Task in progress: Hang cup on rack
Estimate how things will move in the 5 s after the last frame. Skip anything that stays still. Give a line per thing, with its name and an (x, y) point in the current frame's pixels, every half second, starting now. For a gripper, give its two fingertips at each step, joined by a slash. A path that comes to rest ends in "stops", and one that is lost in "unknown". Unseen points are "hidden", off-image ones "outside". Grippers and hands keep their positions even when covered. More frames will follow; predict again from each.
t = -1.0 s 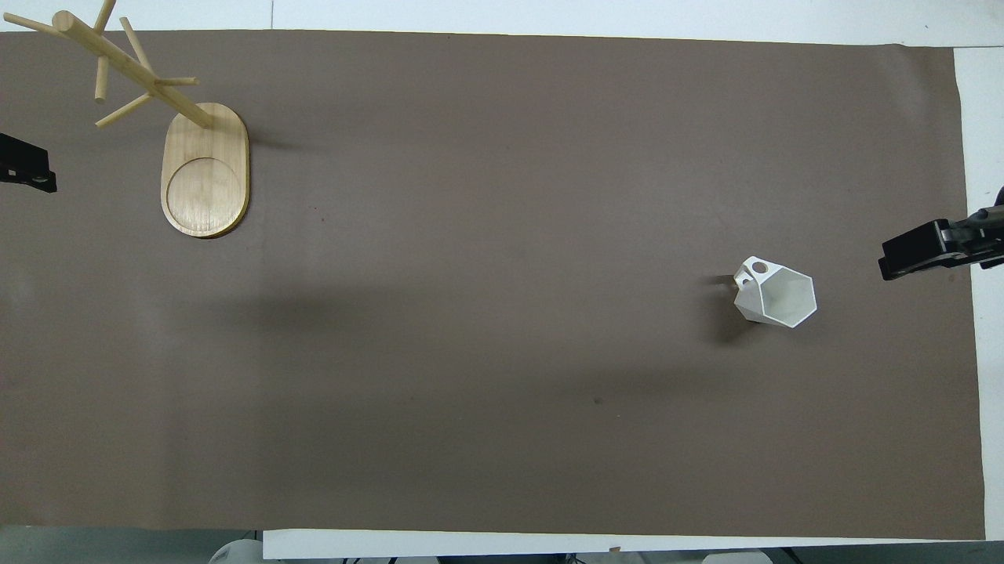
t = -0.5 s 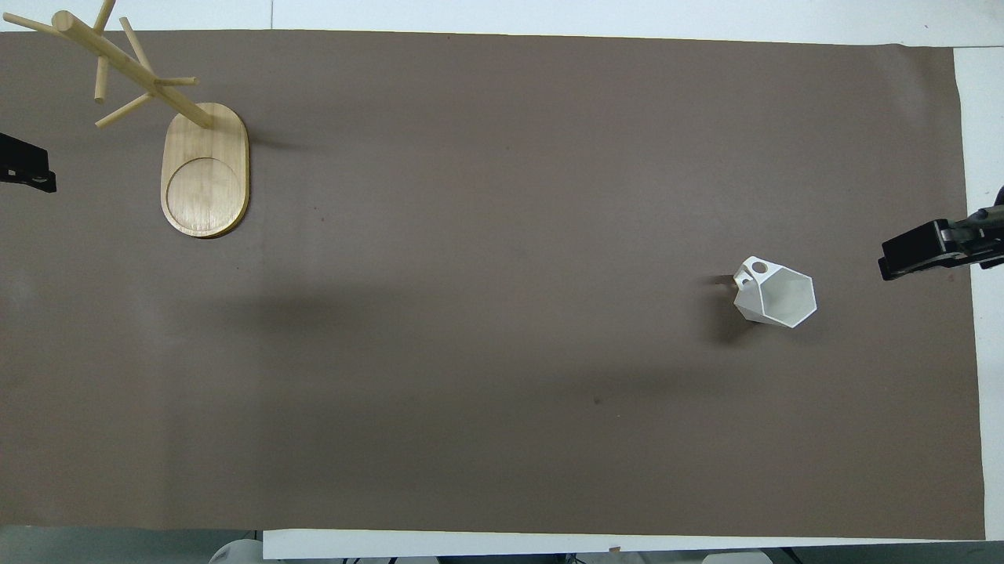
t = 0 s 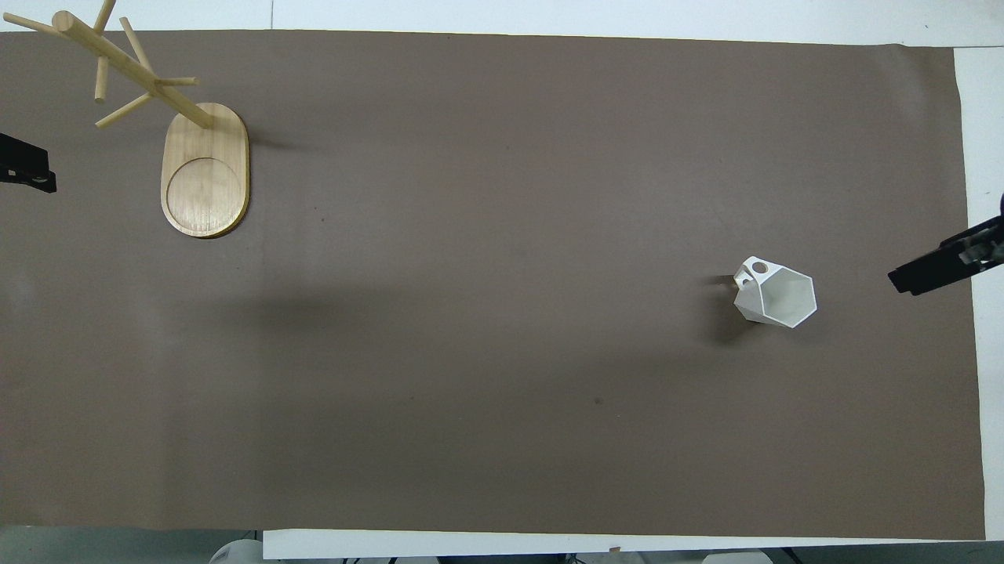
white hexagonal cup: (775, 293) (775, 293) (775, 293) (775, 293) (775, 293) (772, 298) (770, 307) (765, 302) (688, 248) (599, 221) (563, 216)
robot's left gripper: (46, 181)/outside (46, 181)/outside (46, 181)/outside (46, 181)/outside (46, 181)/outside (46, 181)/outside (90, 172)/(8, 188) (231, 157)/(152, 177) (404, 179)/(332, 203) (520, 201)/(455, 228) (550, 216)/(491, 241)
robot's right gripper: (978, 241)/(905, 279) (981, 204)/(962, 261) (892, 244)/(902, 297) (786, 266)/(799, 319) (762, 267)/(777, 320) (755, 278)/(772, 332) (742, 291)/(758, 344) (733, 285)/(745, 328) (663, 235)/(671, 280) (583, 211)/(585, 255) (543, 200)/(541, 245)

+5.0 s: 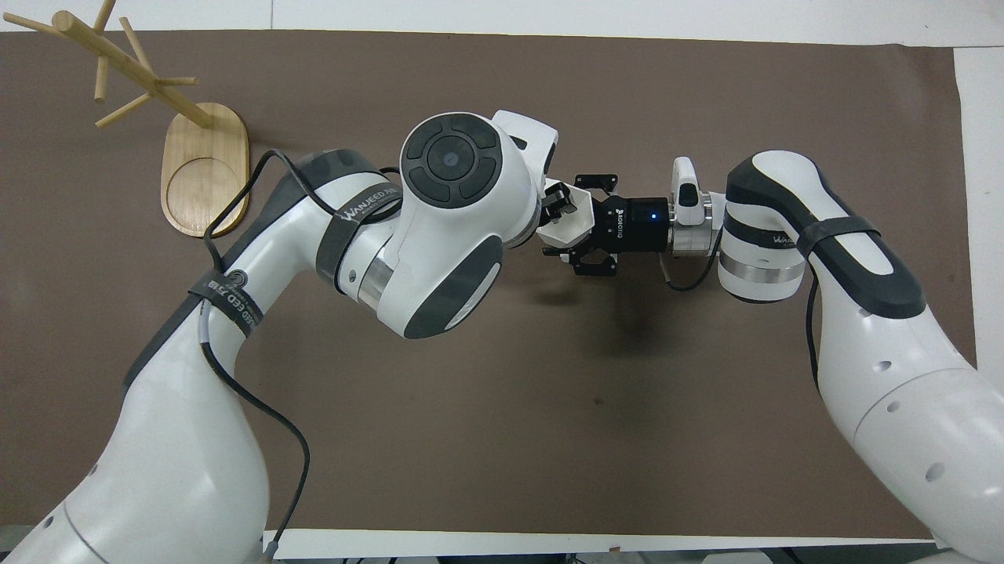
white hexagonal cup: (563, 216) (546, 216) (534, 204) (506, 178) (378, 128) (280, 107) (248, 108) (219, 109) (208, 111) (198, 111) (198, 105)
robot's left gripper: (550, 216)/(491, 241) (535, 226)/(517, 234) (526, 222)/(516, 227) (484, 189)/(477, 192) (367, 146)/(361, 150) (261, 121)/(254, 125) (223, 120)/(217, 123) (194, 120)/(188, 123) (170, 116)/(149, 128) (162, 121)/(107, 149) (59, 164)/outside
robot's right gripper: (543, 200)/(541, 245) (530, 197)/(525, 242) (529, 193)/(524, 238) (553, 176)/(545, 232) (679, 189)/(680, 244) (876, 226)/(861, 286) outside/(949, 317) (987, 274)/(895, 287) outside/(933, 269) outside/(928, 269) outside/(921, 269)

